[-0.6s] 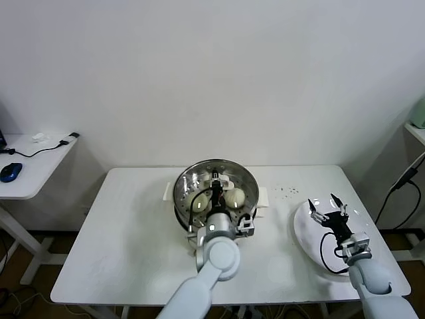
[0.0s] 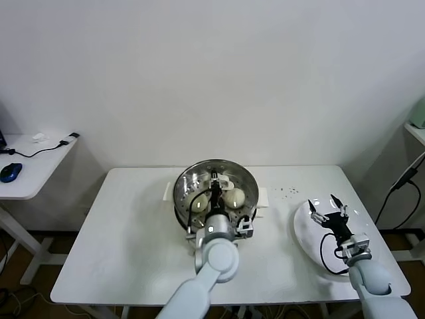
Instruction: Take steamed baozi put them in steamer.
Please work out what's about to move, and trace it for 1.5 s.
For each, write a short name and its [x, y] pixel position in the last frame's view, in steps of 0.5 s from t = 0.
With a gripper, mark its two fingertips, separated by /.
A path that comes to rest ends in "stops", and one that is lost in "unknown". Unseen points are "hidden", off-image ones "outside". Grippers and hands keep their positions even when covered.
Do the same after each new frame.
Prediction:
robot's left gripper: [212, 169]/[212, 171] [209, 167]/[210, 180] [187, 169]/[195, 189] [119, 195]/[145, 208]

